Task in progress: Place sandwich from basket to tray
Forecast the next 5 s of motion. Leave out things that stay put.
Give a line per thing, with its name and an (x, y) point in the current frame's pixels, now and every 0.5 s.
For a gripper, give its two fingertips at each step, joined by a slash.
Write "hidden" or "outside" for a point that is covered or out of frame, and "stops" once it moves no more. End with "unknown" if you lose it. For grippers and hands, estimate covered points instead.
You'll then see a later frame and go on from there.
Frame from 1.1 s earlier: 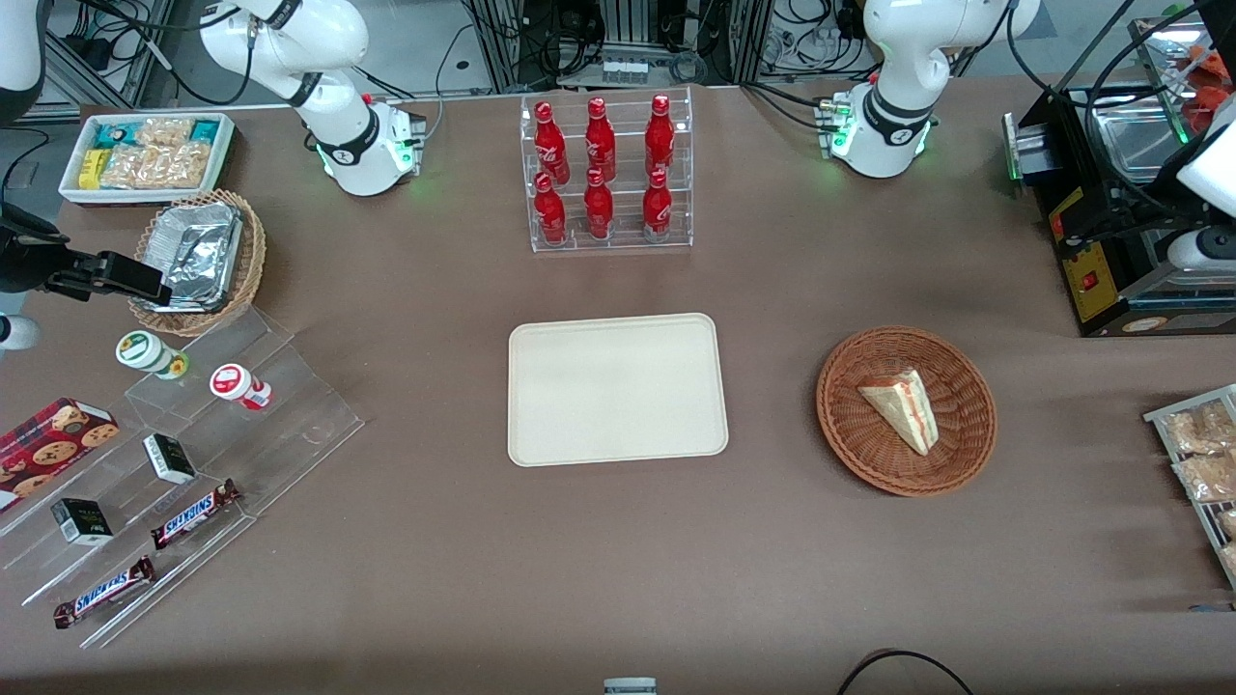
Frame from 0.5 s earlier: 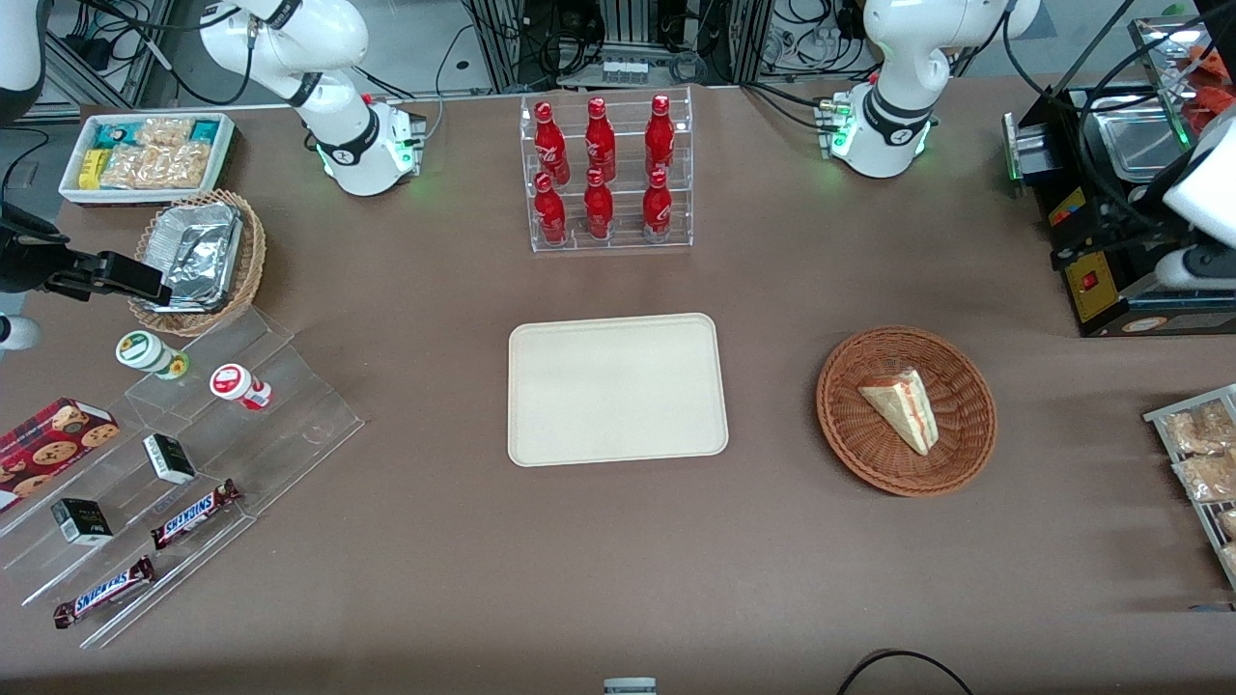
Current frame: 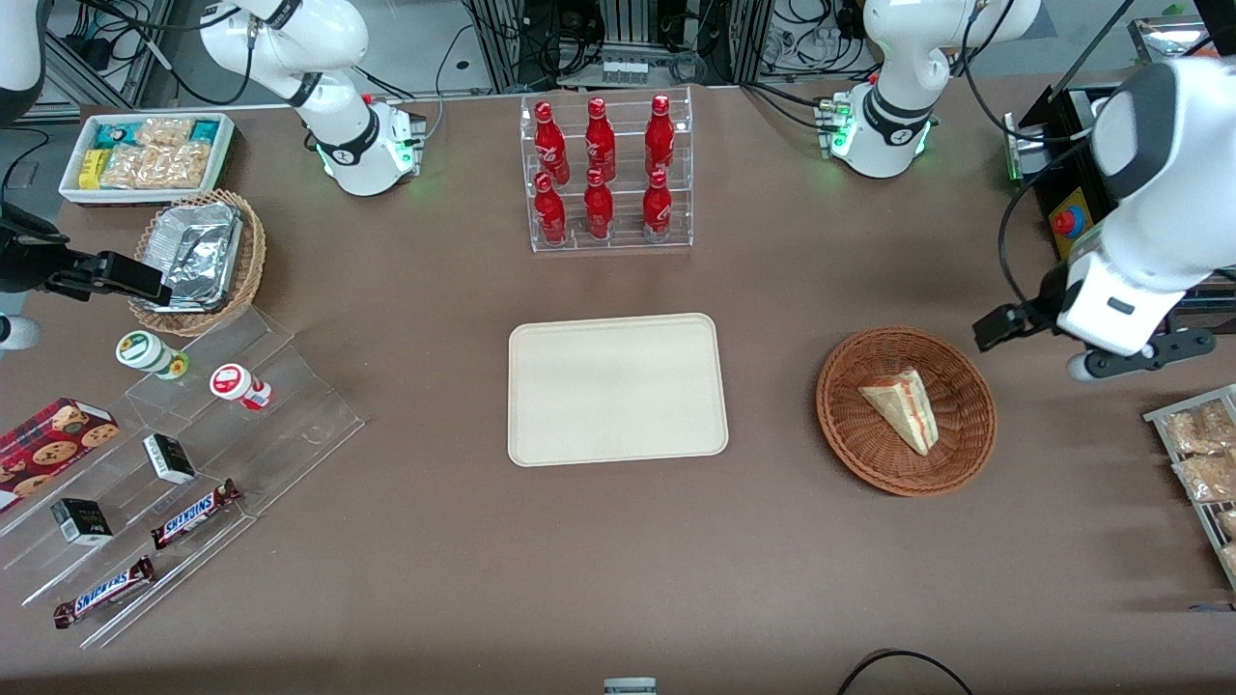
triangular sandwich: (902, 409) (902, 409) (902, 409) (902, 409) (902, 409) (902, 409) (904, 411) (899, 413) (835, 404) (716, 389) (636, 380)
gripper: (984, 344)/(1050, 328) (938, 381)/(985, 352) (918, 388)/(960, 357) (908, 402)/(946, 371) (896, 404)/(934, 373) (887, 406)/(925, 375) (884, 404)/(908, 385) (910, 398)/(922, 390) (820, 375)/(832, 372) (706, 358)/(717, 357) (627, 355)/(637, 355)

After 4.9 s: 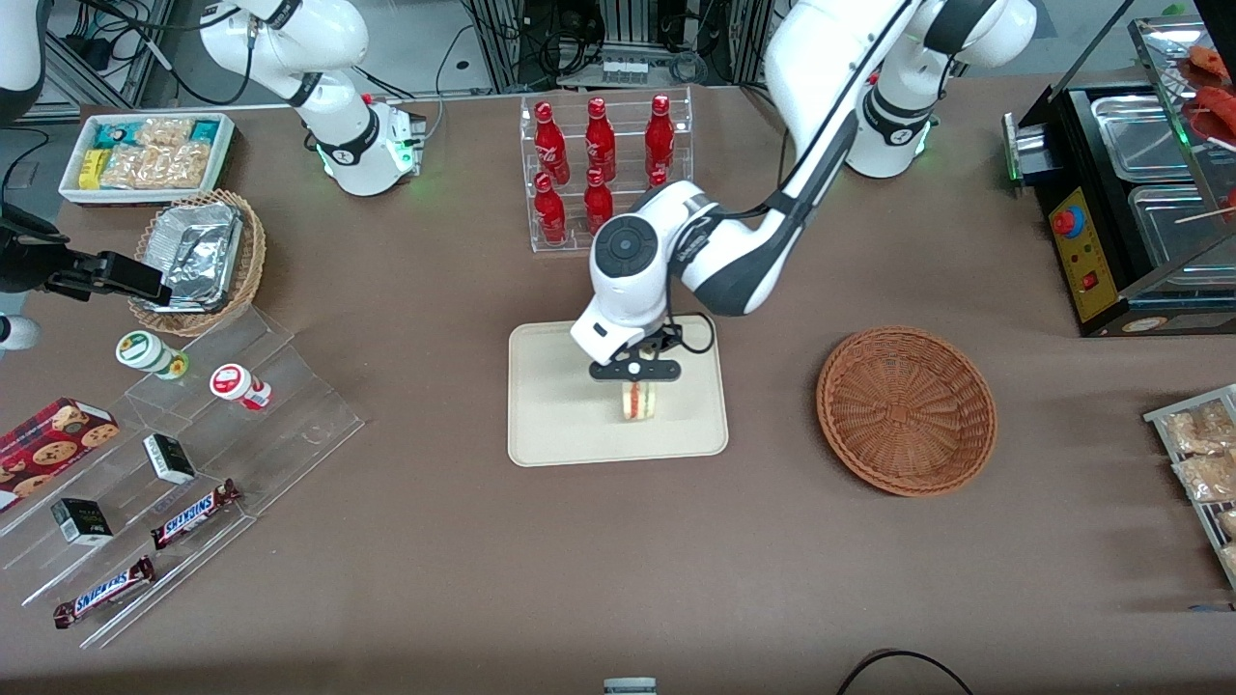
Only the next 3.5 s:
gripper: (636, 355)/(646, 355) (617, 353)/(626, 352) (616, 357)/(626, 356) (597, 360)/(632, 358) (608, 343)/(666, 331) (743, 350)/(807, 328) (911, 297)/(987, 288) (1000, 270)/(1080, 272)

